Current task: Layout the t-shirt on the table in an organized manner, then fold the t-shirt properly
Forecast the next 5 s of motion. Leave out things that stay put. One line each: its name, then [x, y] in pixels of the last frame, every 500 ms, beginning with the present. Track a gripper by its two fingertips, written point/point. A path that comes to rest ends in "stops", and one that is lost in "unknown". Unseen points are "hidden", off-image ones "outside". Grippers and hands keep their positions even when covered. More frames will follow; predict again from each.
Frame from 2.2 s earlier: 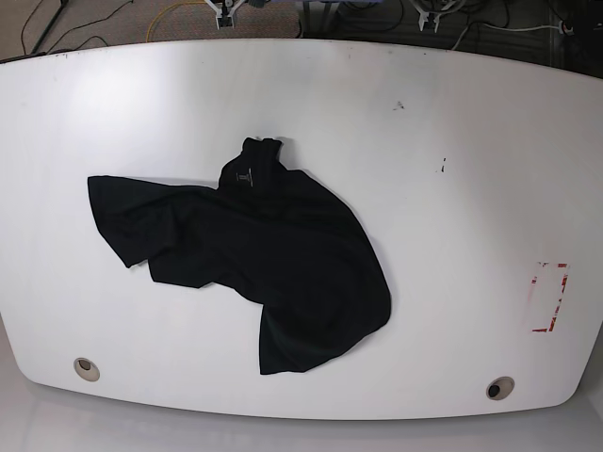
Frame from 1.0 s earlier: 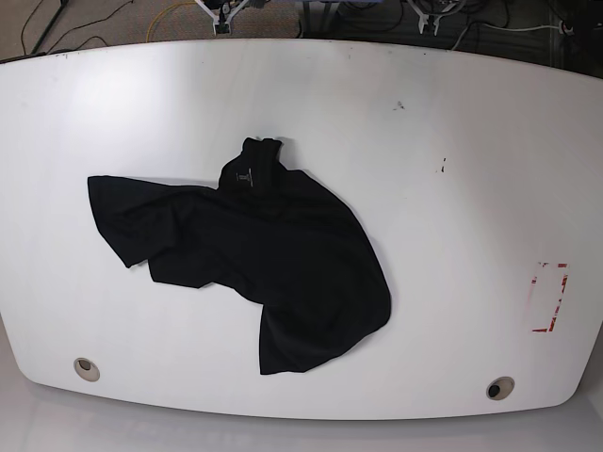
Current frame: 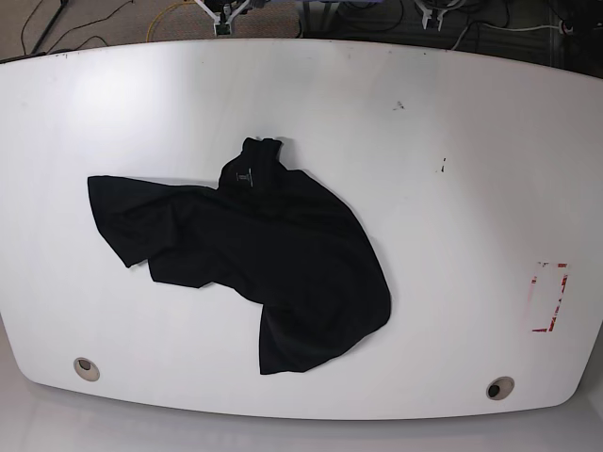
robot's left gripper: [432, 2]/outside [435, 3]/outside outside outside outside [503, 1]/outside [534, 31]/[513, 26] [535, 70]/[514, 68] [533, 104]/[512, 104] [531, 127]/[490, 127] [529, 134]/[487, 134]
robot's right gripper: [242, 11]/[230, 11] outside outside outside outside outside [195, 10]/[179, 10] [193, 59]/[177, 58] [239, 119]/[222, 121] [294, 167]/[253, 176] [299, 200]/[262, 209]

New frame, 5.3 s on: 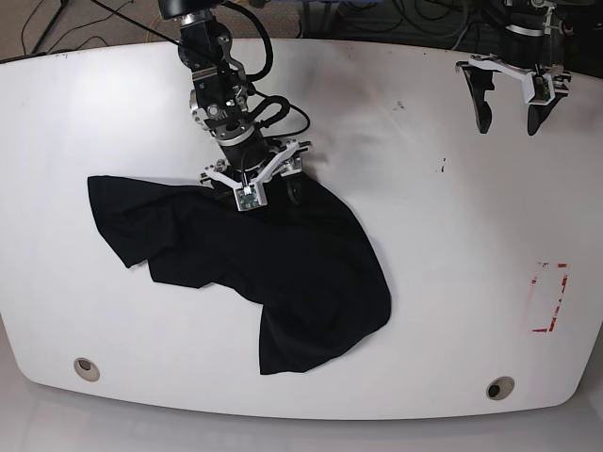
black t-shirt: [264, 256] [264, 256] [264, 256] [269, 261] [277, 269] [285, 277] [271, 320] [264, 338] stops
robot's left gripper: [530, 136]/[487, 134] [517, 135]/[474, 130] [517, 142]/[474, 137] [515, 158]/[472, 154] [503, 185]/[459, 181] [489, 193]/[445, 188] [480, 212]/[436, 207] [456, 251]/[413, 247] [419, 268]/[377, 261] [389, 274]/[350, 266] [336, 256]/[300, 241]
robot's right gripper: [295, 206]/[259, 214] [278, 218]/[255, 222] [266, 217]/[264, 217] [265, 217]/[262, 217] [256, 278]/[253, 279] [241, 366]/[238, 367] outside outside outside outside outside

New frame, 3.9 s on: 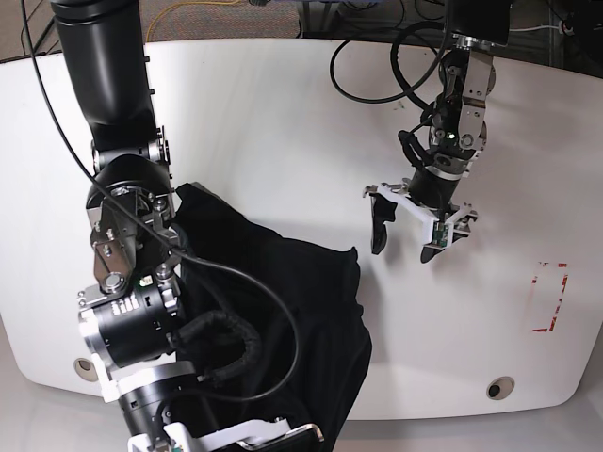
black t-shirt: [263, 339] [264, 337] [266, 335] [266, 339] [269, 347] [267, 348] [268, 347] [268, 341] [292, 348] [318, 368] [343, 388]
robot's left gripper: [423, 263]/[381, 256] [404, 276]/[364, 270] [340, 258]/[303, 243] [343, 259]/[307, 245] [334, 272]/[298, 259] [320, 277]/[298, 270] [308, 271]/[305, 270] [382, 270]/[379, 269] [461, 286]/[458, 285] [534, 298]/[531, 298] [591, 349]/[588, 350]

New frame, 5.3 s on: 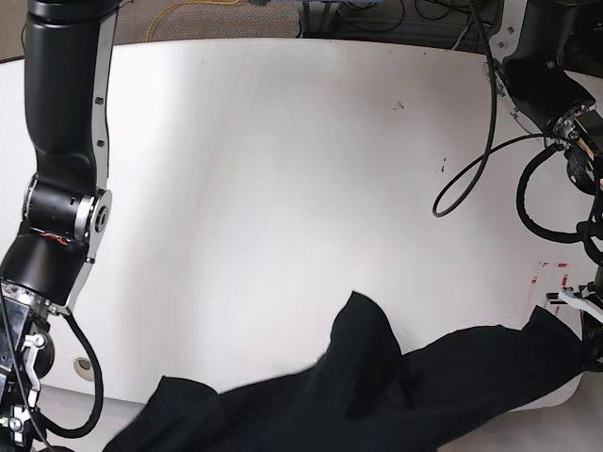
black t-shirt: [358, 400] [328, 321] [304, 251] [309, 217] [314, 188] [318, 182] [320, 182] [326, 182] [329, 180] [332, 178] [334, 177]
robot's left gripper: [596, 360]/[593, 360] [543, 290]/[539, 289] [513, 199]/[510, 198] [506, 148]/[503, 147] [514, 131]/[511, 130] [523, 133]/[518, 131] [551, 133]/[515, 123] [570, 152]/[534, 145] [577, 186]/[539, 180] [579, 201]/[541, 195] [577, 229]/[539, 227]
robot's right gripper: outside [50, 433]/[47, 432] [75, 289]/[72, 288] [96, 204]/[94, 203] [102, 164]/[100, 164] [117, 155]/[102, 151] [134, 152]/[94, 141] [136, 186]/[96, 175] [159, 181]/[121, 173] [169, 182]/[133, 173] [157, 181]/[147, 178]

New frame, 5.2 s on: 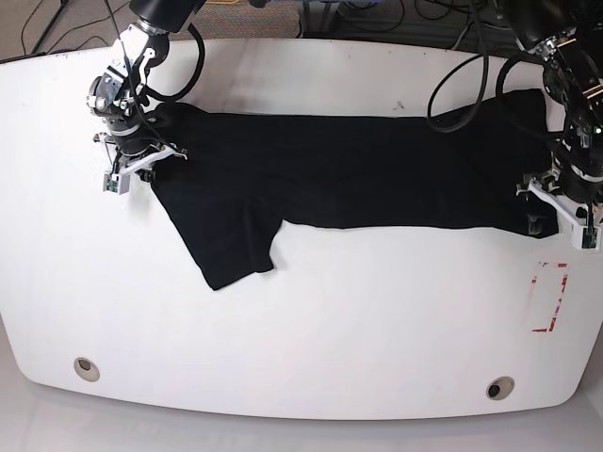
black t-shirt: [334, 177] [334, 177] [334, 177] [334, 177] [334, 178] [334, 178] [337, 181] [340, 187] [336, 231] [311, 285] [326, 350]
robot's left gripper: [574, 238]/[537, 238] [580, 245]/[548, 251] [573, 230]/[545, 238] [573, 223]/[544, 231] [554, 233]/[524, 238] [540, 235]/[538, 235] [547, 237]/[545, 237] [545, 277]/[544, 277] [570, 316]/[568, 316] [601, 383]/[599, 383] outside
robot's right gripper: [155, 181]/[153, 181] [156, 183]/[154, 182] [156, 183]/[154, 183] [156, 183]/[154, 183] [154, 181]/[153, 181] [154, 181]/[153, 181] [153, 194]/[151, 194] [140, 225]/[139, 225] [98, 278]/[96, 278] [73, 349]/[71, 349] [48, 443]/[46, 443]

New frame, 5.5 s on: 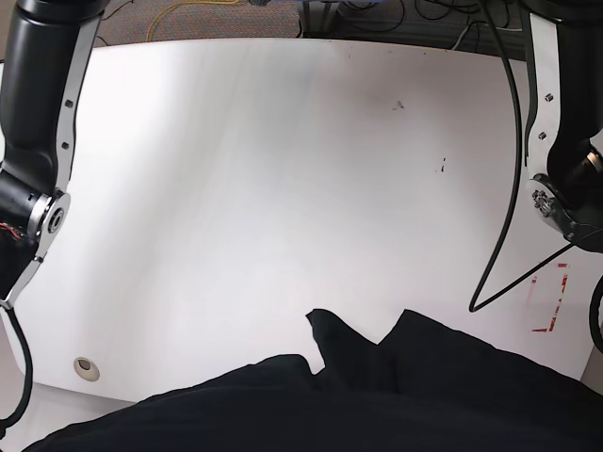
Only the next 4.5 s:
black t-shirt: [341, 414] [317, 391] [317, 341] [323, 244] [344, 188] [339, 177] stops
robot's left gripper: outside outside outside outside outside [601, 154]/[600, 154] [600, 141]/[592, 139] [591, 161]/[559, 153] [551, 257]/[517, 249] [520, 291]/[491, 291]
robot's right gripper: outside outside [12, 379]/[10, 378] [71, 245]/[69, 245] [111, 176]/[109, 176] [122, 152]/[121, 151] [127, 145]/[125, 145] [126, 150]/[125, 150] [127, 156]/[126, 156] [125, 162]/[123, 162]

